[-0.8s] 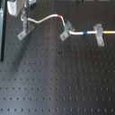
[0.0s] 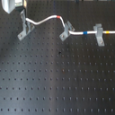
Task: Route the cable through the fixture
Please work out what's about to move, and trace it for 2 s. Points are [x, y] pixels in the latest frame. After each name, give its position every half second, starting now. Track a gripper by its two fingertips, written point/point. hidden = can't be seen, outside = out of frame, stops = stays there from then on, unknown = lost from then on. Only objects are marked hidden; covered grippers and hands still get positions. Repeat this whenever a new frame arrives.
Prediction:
white cable with colored bands: [64, 25] [62, 26] [62, 26] stops
robot gripper: [24, 22]/[26, 20] [22, 18]/[24, 17] [22, 18]/[24, 17] [23, 19]/[25, 18] [24, 20]/[26, 20]

